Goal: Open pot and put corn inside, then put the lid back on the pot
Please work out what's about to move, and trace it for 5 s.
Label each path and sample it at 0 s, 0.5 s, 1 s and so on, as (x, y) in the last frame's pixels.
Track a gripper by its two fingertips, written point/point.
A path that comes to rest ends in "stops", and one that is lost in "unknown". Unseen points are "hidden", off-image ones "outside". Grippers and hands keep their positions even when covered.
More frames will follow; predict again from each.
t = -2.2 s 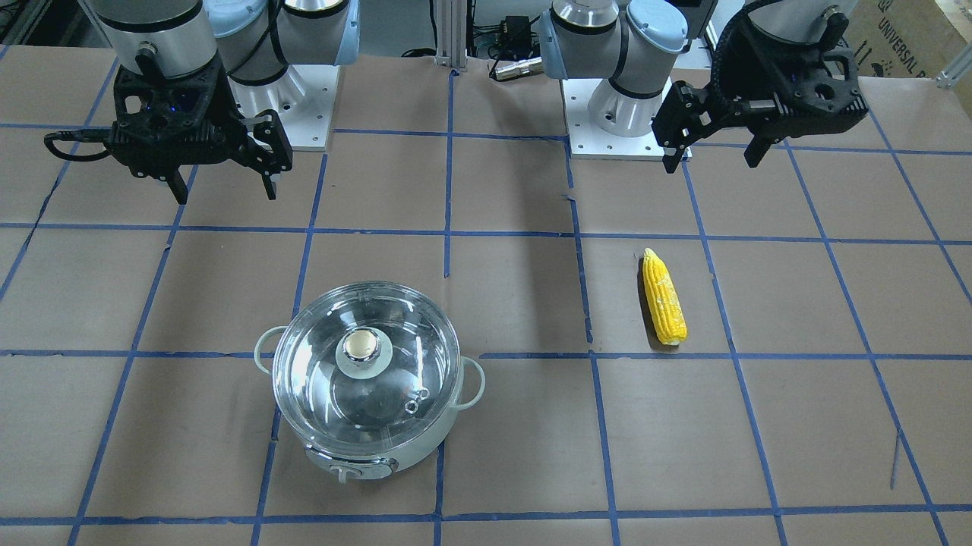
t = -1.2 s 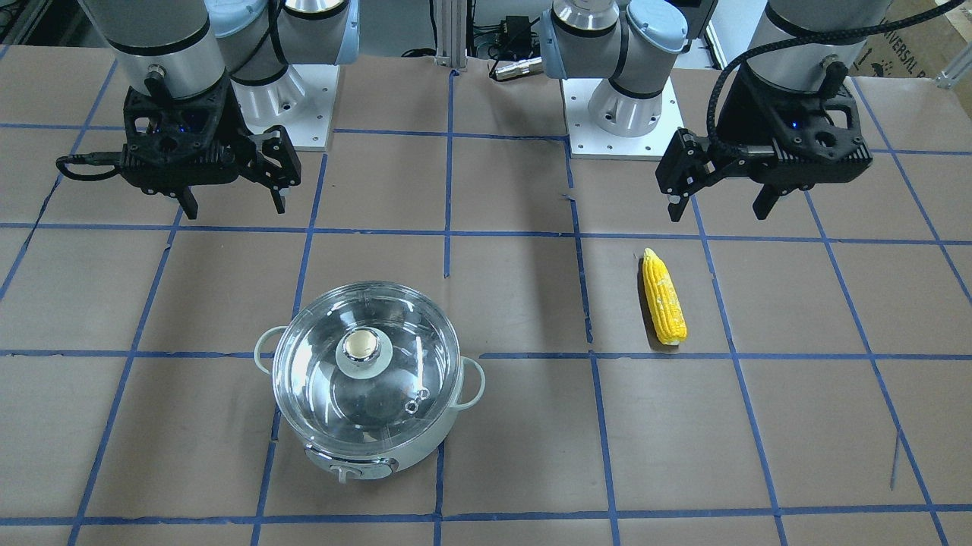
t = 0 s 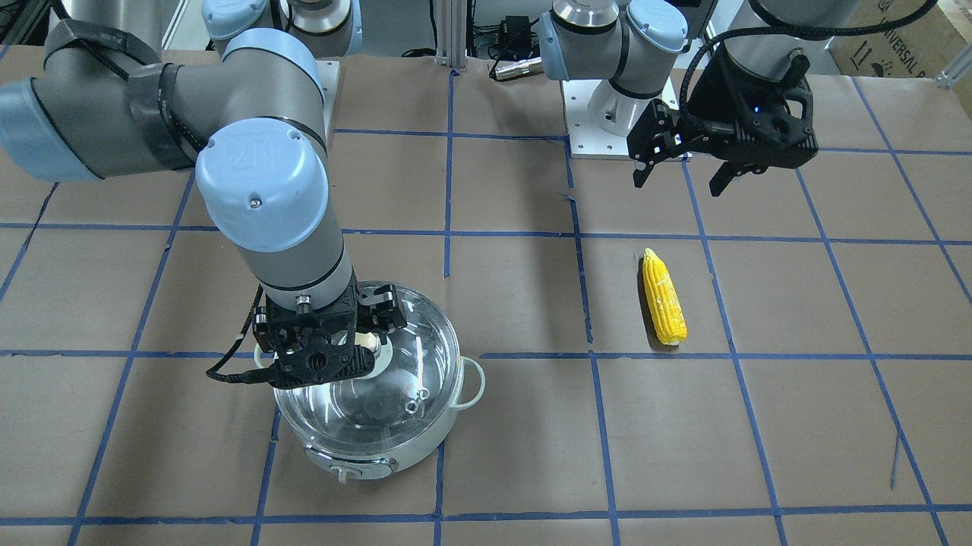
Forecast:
glass pot lid with knob: (366, 365) (366, 365) (366, 365) (355, 355) (333, 334) (296, 305) (225, 256) (220, 249) (222, 245) (223, 242) (217, 234)
yellow corn cob: (662, 297) (662, 297) (662, 297) (662, 297) (662, 297) (662, 297) (662, 297) (650, 297) (637, 296) (624, 296) (561, 310)
robot's left gripper: (708, 192)/(638, 184) (707, 212)/(642, 207) (726, 284)/(665, 285) (713, 297)/(656, 296) (698, 296)/(643, 294) (681, 319)/(631, 316) (679, 324)/(631, 321) (677, 316)/(632, 310) (669, 314)/(647, 310) (635, 309)/(620, 307) (562, 308)/(546, 306)
robot's right gripper: (380, 338)/(307, 351) (386, 348)/(315, 361) (397, 345)/(331, 358) (390, 348)/(340, 358) (373, 340)/(335, 348) (303, 279)/(257, 287) (232, 231)/(184, 239) (235, 219)/(189, 226) (238, 218)/(193, 225) (236, 220)/(190, 227) (225, 213)/(182, 221)

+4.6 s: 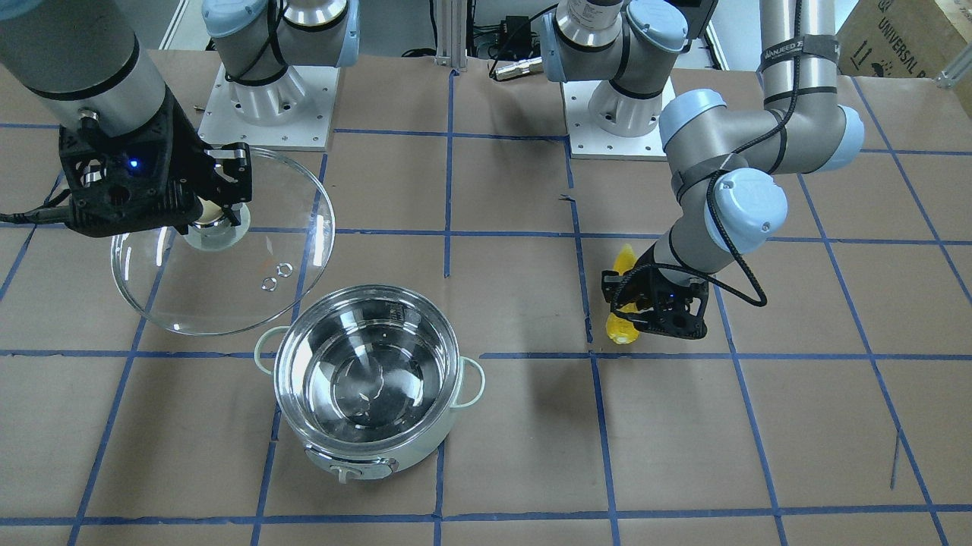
glass pot lid with knob: (223, 241) (216, 233) (209, 225) (204, 218) (208, 223) (239, 255) (270, 287) (302, 319) (336, 340) (365, 358) (365, 360)
yellow corn cob: (623, 296) (552, 312) (482, 328) (423, 344) (402, 362) (397, 369) (393, 377) (389, 384) stops
robot's left gripper: (627, 310)/(611, 307) (553, 307)/(536, 305) (480, 317)/(462, 316) (428, 369)/(409, 369) (417, 383)/(391, 383) (446, 378)/(379, 378) (526, 358)/(457, 353) (648, 280)/(578, 275) (693, 202)/(618, 199) (698, 190)/(619, 185) (729, 193)/(652, 185)
robot's right gripper: (235, 219)/(190, 227) (223, 212)/(180, 219) (218, 200)/(176, 206) (216, 200)/(173, 207) (216, 201)/(173, 207) (217, 201)/(174, 207) (238, 229)/(194, 235) (325, 297)/(282, 305) (377, 334)/(338, 344) (380, 344)/(342, 354) (381, 345)/(344, 354)

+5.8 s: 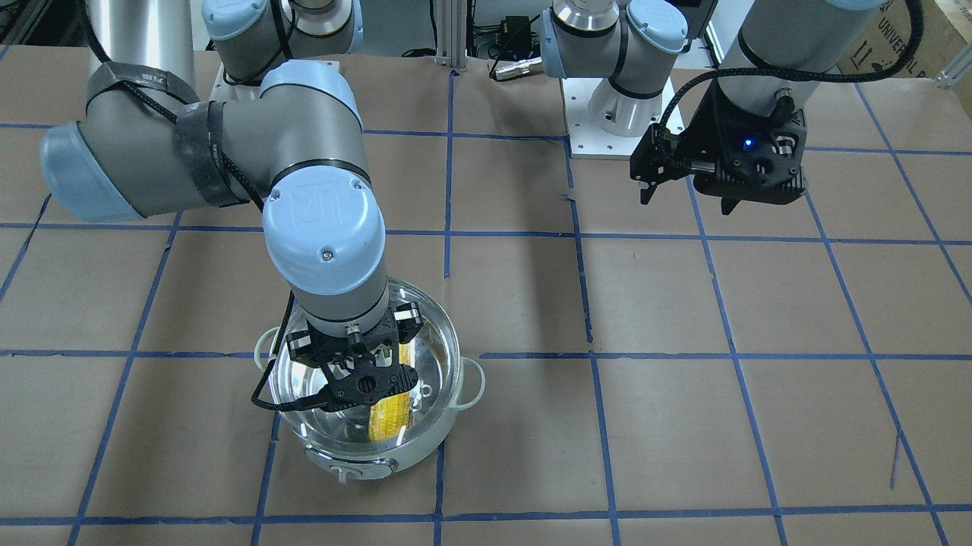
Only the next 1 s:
robot's right gripper: (382, 350)/(345, 359) (385, 355)/(345, 365) (396, 350)/(324, 368)

